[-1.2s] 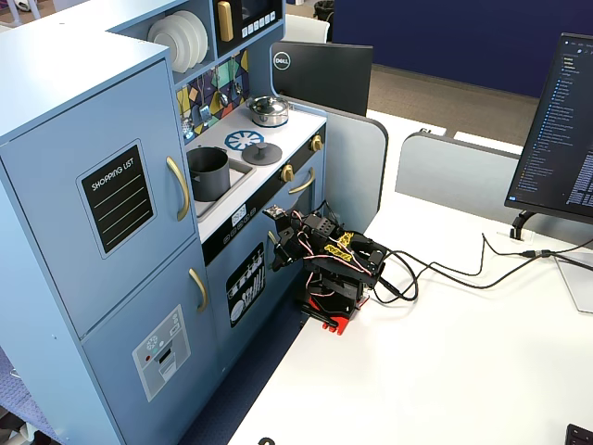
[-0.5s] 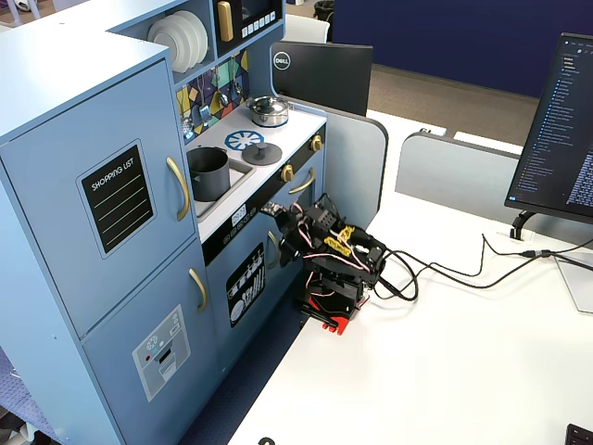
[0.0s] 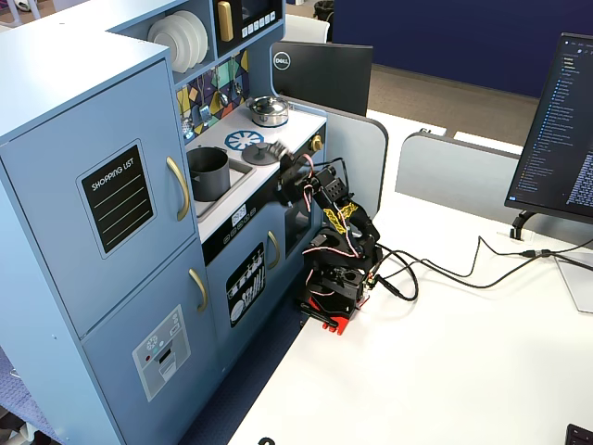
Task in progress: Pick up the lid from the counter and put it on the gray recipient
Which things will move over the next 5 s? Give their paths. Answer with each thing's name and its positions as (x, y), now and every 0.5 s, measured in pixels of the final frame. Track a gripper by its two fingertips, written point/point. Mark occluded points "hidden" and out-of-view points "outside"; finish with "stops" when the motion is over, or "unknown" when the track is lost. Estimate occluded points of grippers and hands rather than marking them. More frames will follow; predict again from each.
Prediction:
gray lid with knob: (262, 154) (262, 154) (262, 154) (262, 154) (262, 154) (263, 154) (263, 153) (243, 131) (213, 146) (207, 152) (207, 156)
black robot gripper: (284, 206)/(287, 204) (270, 178)/(284, 174) (256, 151)/(281, 143) (249, 149)/(276, 141) (246, 151)/(271, 144) (249, 150)/(267, 145) (257, 149)/(264, 146) (238, 127)/(246, 124) (206, 142)/(212, 137) (199, 149)/(204, 143) (198, 154)/(202, 146)

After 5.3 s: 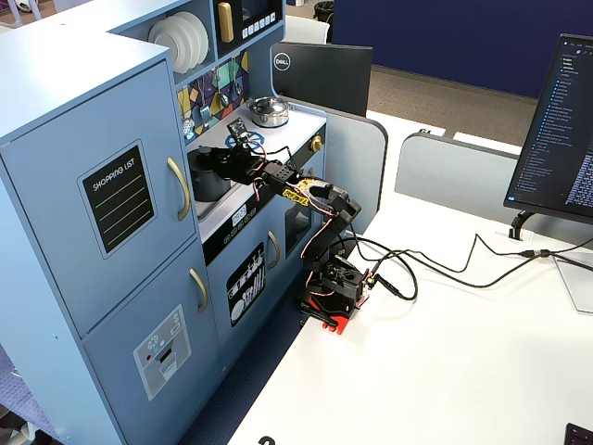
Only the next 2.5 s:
black robot gripper: (197, 158)/(200, 148) (196, 163)/(200, 148) (206, 178)/(210, 160) (256, 229)/(259, 221) (284, 263)/(287, 261) (277, 272)/(280, 270)

